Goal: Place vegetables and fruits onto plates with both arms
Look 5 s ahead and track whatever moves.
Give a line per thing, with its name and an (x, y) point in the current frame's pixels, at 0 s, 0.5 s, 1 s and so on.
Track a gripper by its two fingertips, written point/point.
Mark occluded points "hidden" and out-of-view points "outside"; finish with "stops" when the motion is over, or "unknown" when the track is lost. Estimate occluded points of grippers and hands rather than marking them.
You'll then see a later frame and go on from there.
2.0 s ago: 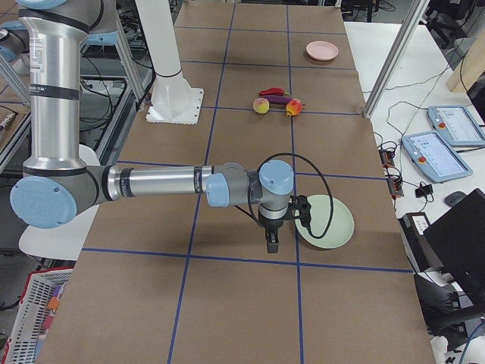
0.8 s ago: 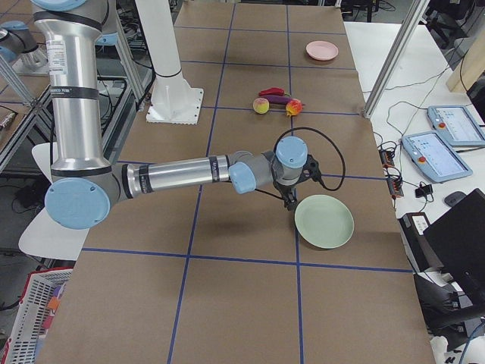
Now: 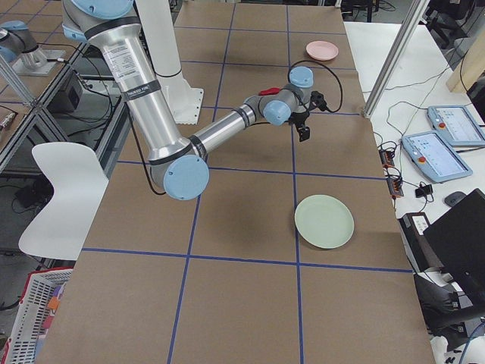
red-yellow pomegranate: hidden (294, 107) (294, 107) (294, 107) (294, 107) (294, 108) (298, 108) (304, 108) (316, 120) (332, 168) (334, 192)
robot's right gripper: (292, 126)/(302, 141) (293, 106)/(300, 119) (295, 97)/(300, 109) (295, 96)/(300, 107) (294, 99)/(299, 110) (292, 101)/(297, 111) (291, 102)/(296, 111) (297, 101)/(301, 109) (314, 112)/(319, 121) (329, 161)/(340, 172) (327, 204)/(339, 217)

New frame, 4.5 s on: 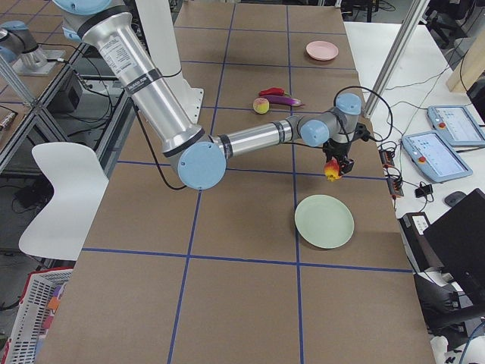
red-yellow pomegranate: (333, 170) (334, 193) (336, 216) stops
yellow-pink peach: (261, 105) (261, 105) (261, 105) (261, 105) (261, 105) (261, 106) (261, 106) (261, 106) (268, 105) (277, 104) (296, 130)
robot's right gripper: (329, 163)/(340, 174) (327, 205)/(339, 217) (330, 188)/(343, 204) (315, 121)/(321, 136) (288, 90)/(292, 101) (274, 93)/(276, 103) (265, 95)/(267, 105) (262, 100)/(265, 109) (260, 102)/(263, 110) (268, 99)/(272, 107) (297, 112)/(304, 122)

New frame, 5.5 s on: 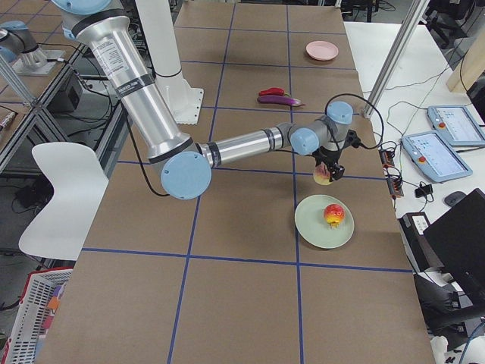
red-yellow pomegranate: (334, 215) (340, 220) stops
yellow-pink peach: (323, 174) (322, 203) hidden hidden hidden hidden (322, 221) stops
robot's left gripper: outside outside outside outside outside outside (289, 2)/(286, 8) (287, 29)/(285, 34) (281, 63)/(281, 71) (276, 85)/(277, 94) (278, 85)/(278, 94)
robot's right gripper: (318, 167)/(330, 180) (317, 203)/(331, 217) (320, 201)/(333, 220) (326, 207)/(333, 231) (297, 230)/(302, 257) (279, 234)/(280, 261) (276, 231)/(277, 258) stops

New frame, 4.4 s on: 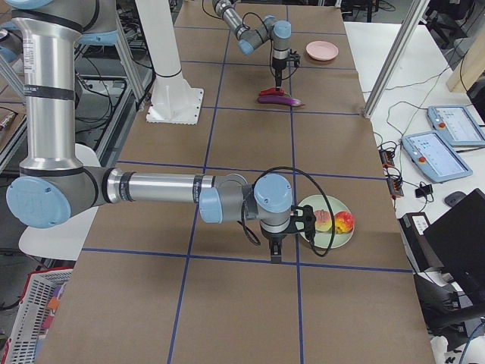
red chili pepper: (272, 92) (272, 92) (272, 92) (272, 92) (271, 91) (280, 81) (294, 65) (308, 50) (313, 49) stops
robot's left gripper: (277, 82)/(277, 91) (277, 86)/(277, 95) (279, 84)/(279, 93) (278, 86)/(277, 95) (276, 88)/(276, 95) (277, 90)/(277, 93) (295, 75)/(295, 78) (313, 49)/(312, 52) (322, 41)/(320, 46) (324, 40)/(323, 50) (300, 73)/(302, 82)

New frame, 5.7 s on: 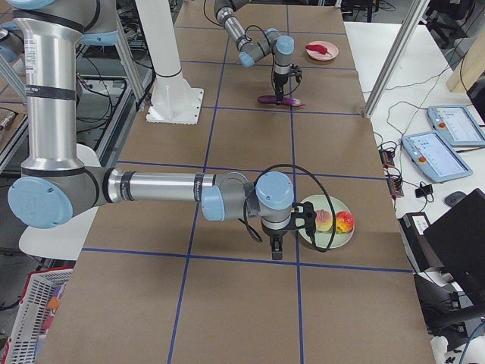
purple eggplant: (280, 100) (282, 99) (286, 96) (319, 52) (321, 52) (324, 54) stops
robot's left gripper: (277, 96)/(278, 105) (276, 100)/(276, 105) (286, 91)/(286, 95) (314, 54)/(313, 57) (322, 43)/(322, 47) (322, 48)/(321, 55) (326, 41)/(325, 46) (326, 38)/(325, 44) (324, 26)/(322, 33) (309, 6)/(307, 11) outside/(287, 4)
robot's right gripper: (276, 226)/(277, 253) (275, 225)/(277, 253) (275, 225)/(277, 253) (276, 225)/(277, 253) (276, 225)/(278, 252) (278, 223)/(280, 250) (278, 222)/(281, 249) (279, 220)/(282, 247) stops

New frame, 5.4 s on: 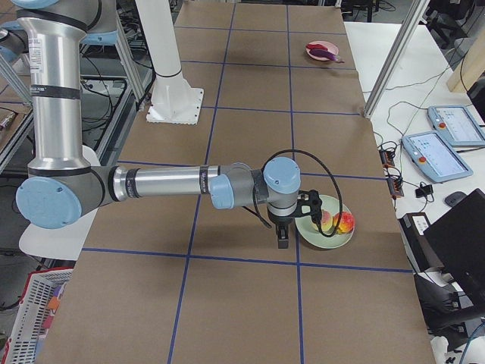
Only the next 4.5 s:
robot's left gripper: outside/(275, 1) outside stops

